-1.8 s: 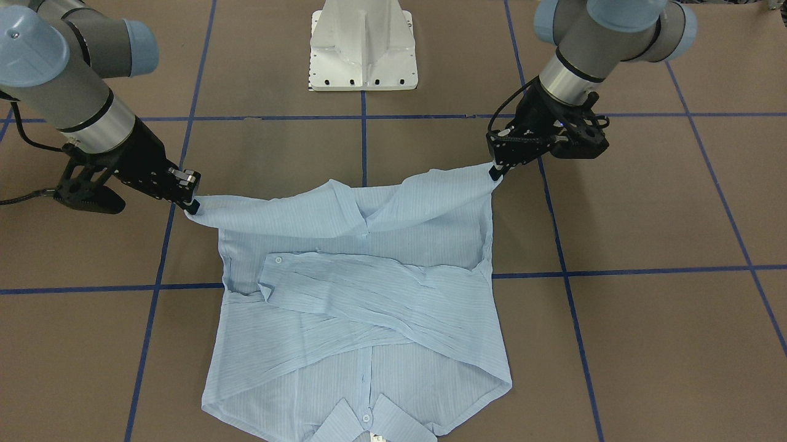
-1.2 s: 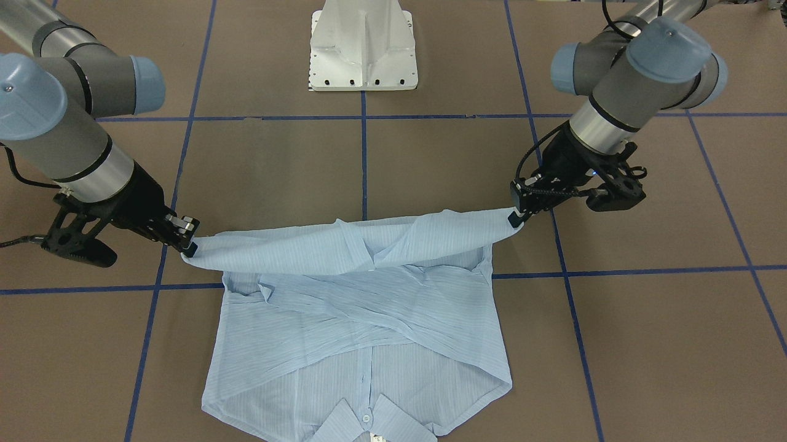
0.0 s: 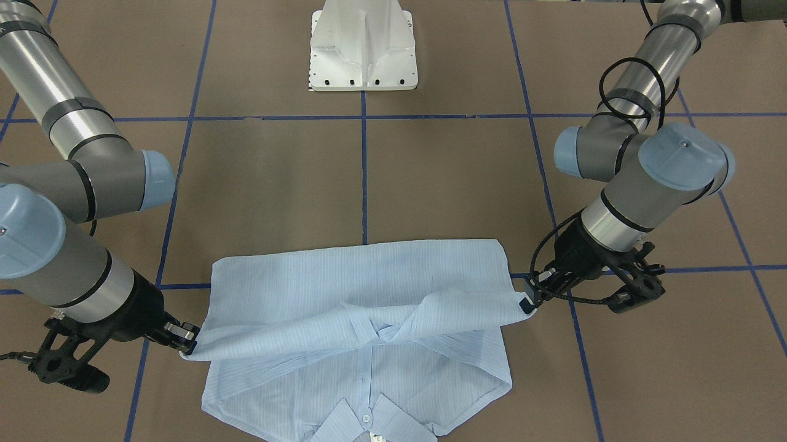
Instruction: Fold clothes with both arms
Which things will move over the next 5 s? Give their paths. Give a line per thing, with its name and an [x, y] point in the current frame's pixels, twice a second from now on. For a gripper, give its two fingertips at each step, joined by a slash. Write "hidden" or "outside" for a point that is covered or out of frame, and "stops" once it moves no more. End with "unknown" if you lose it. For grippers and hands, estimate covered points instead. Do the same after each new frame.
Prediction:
light blue collared shirt: [359, 336] [359, 337] [359, 338] [359, 338] [359, 338] [359, 338] [359, 338] [359, 338] [359, 338] [359, 338] [333, 300]
robot's left gripper: [525, 310]/[525, 310] [515, 327]/[514, 327] [511, 338]/[511, 338] [518, 346]/[517, 347] [518, 348]/[518, 348] [535, 344]/[512, 355] [548, 340]/[512, 357] stops
robot's right gripper: [191, 348]/[191, 348] [200, 358]/[199, 358] [198, 361]/[198, 361] [193, 367]/[193, 367] [196, 369]/[195, 369] [208, 372]/[171, 364] [224, 319]/[179, 314] [238, 288]/[200, 285] [238, 281]/[213, 279] [220, 282]/[216, 282] [213, 250]/[213, 250]

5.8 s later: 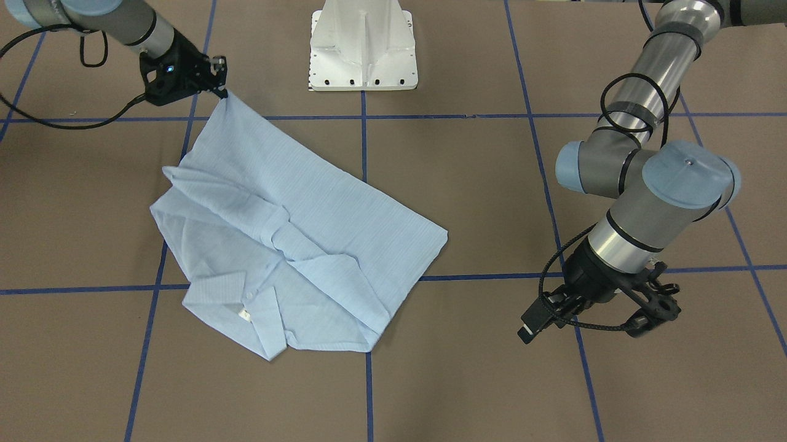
light blue collared shirt: [290, 238] [284, 209] [279, 183] [279, 183] [279, 183] [279, 183] [289, 194] [310, 215] [330, 236] [341, 250] [348, 259]
robot's left gripper: [555, 325]/[523, 338] [553, 317]/[520, 329] [499, 274]/[462, 281] [425, 210]/[388, 218] [419, 199]/[387, 207] [415, 202]/[392, 207] [402, 204]/[402, 204] [426, 236]/[426, 236] [436, 312]/[435, 312] [447, 353]/[447, 353] [446, 354]/[439, 356]
robot's right gripper: [228, 91]/[228, 91] [255, 34]/[251, 36] [260, 61]/[228, 78] [220, 97]/[180, 113] [219, 104]/[179, 121] [217, 105]/[178, 121] [215, 106]/[175, 123] [211, 110]/[171, 126] [203, 120]/[163, 135] [202, 124]/[161, 138] [204, 134]/[162, 147]

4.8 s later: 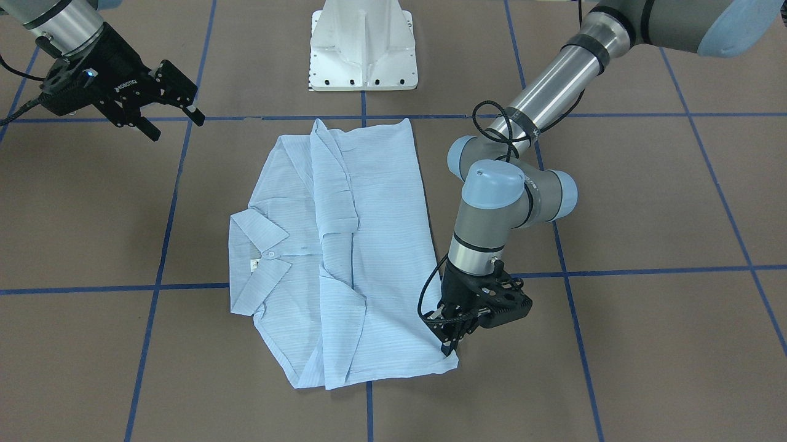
robot's left gripper: [446, 355]/[446, 355] [462, 350]/[433, 358] [511, 295]/[472, 297] [520, 274]/[482, 274] [518, 274]/[480, 274] [517, 273]/[478, 274] stops
robot's right gripper: [201, 128]/[160, 142] [226, 139]/[184, 153] [296, 137]/[253, 148] [340, 140]/[300, 150] [346, 148]/[309, 158] [340, 149]/[303, 158] [324, 158]/[288, 168] [267, 171]/[228, 180] [247, 162]/[204, 171] [287, 183]/[242, 195] [331, 225]/[288, 238]

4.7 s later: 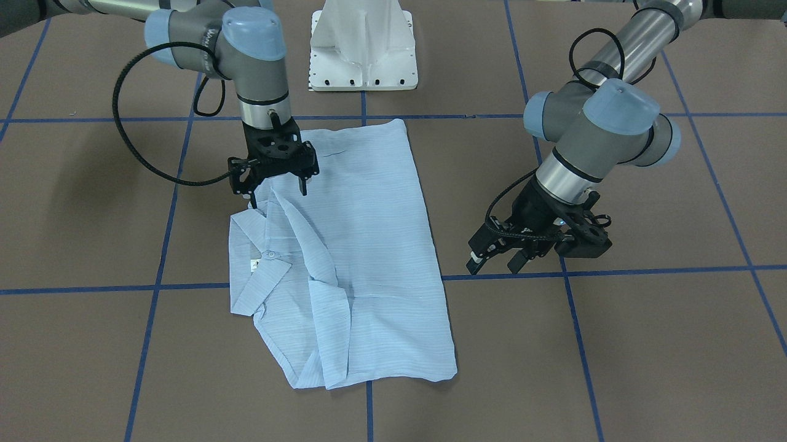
robot's left gripper: [509, 272]/[471, 272] [511, 272]/[473, 272] [511, 272]/[473, 272] [511, 272]/[473, 273] [506, 271]/[468, 271] [500, 268]/[462, 268] [461, 232]/[425, 232] [418, 152]/[384, 156] [404, 110]/[372, 119] [408, 119]/[379, 128] [405, 123]/[383, 131]
robot's right gripper: [303, 195]/[258, 207] [338, 238]/[295, 251] [331, 258]/[288, 271] [323, 263]/[280, 276] [277, 282]/[232, 297] [224, 280]/[172, 300] [212, 238]/[162, 258] [211, 192]/[164, 208] [216, 177]/[170, 190] stops

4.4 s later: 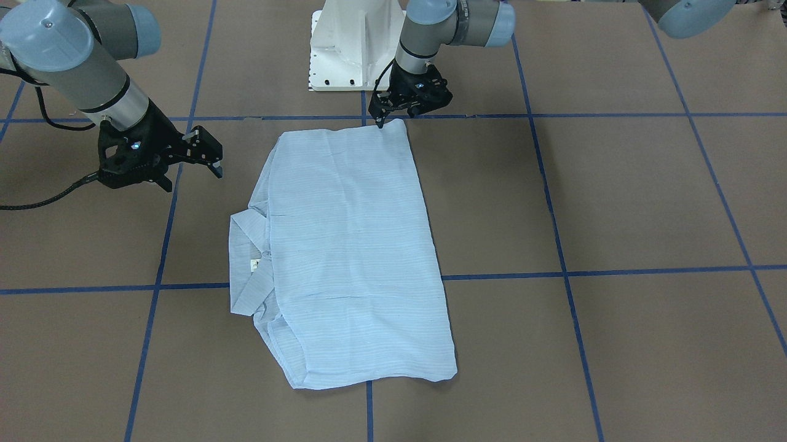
robot's left gripper: [408, 118]/[378, 127] [405, 122]/[382, 130] [404, 126]/[385, 133] [406, 130]/[386, 137] [411, 125]/[382, 135] [409, 127]/[382, 136] [404, 130]/[386, 137] [394, 131]/[388, 133] stops
robot's right gripper: [220, 176]/[174, 189] [221, 175]/[175, 189] [221, 176]/[175, 189] [220, 176]/[174, 190] [220, 177]/[174, 190] [219, 178]/[173, 191] [218, 178]/[172, 191] [218, 178]/[172, 191] [224, 175]/[178, 187] [273, 157]/[232, 157] [310, 142]/[279, 128]

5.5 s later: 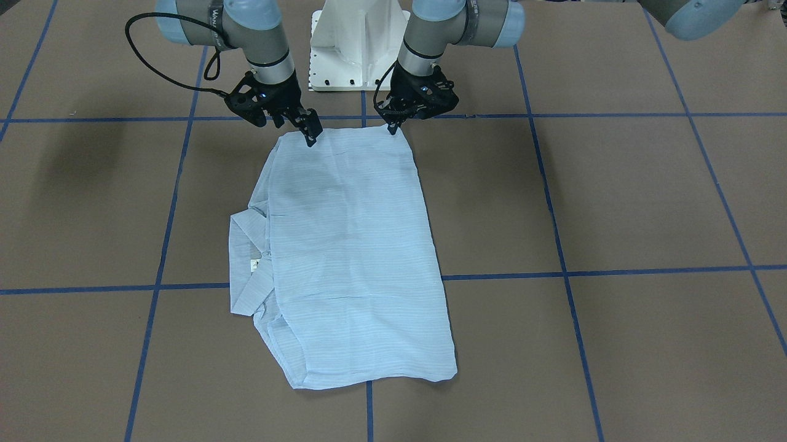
light blue collared shirt: [348, 259] [348, 259] [348, 259] [348, 259] [348, 259] [348, 257] [347, 223] [346, 190] [346, 176] [345, 187] [344, 209]
robot's left gripper: [392, 134]/[391, 134] [391, 133]/[391, 133] [391, 133]/[391, 133] [392, 133]/[391, 133] [392, 134]/[392, 134] [392, 134]/[391, 134] [390, 121]/[390, 121] [395, 81]/[394, 81] [407, 47]/[407, 47] [398, 75]/[398, 75] [400, 149]/[400, 149]
robot's right gripper: [312, 145]/[283, 128] [309, 151]/[280, 133] [310, 149]/[281, 132] [307, 149]/[286, 137] [307, 146]/[295, 140] [304, 144]/[304, 144] [313, 131]/[312, 130] [330, 72]/[330, 72] [325, 54]/[324, 54] [318, 94]/[317, 94] [306, 146]/[306, 146]

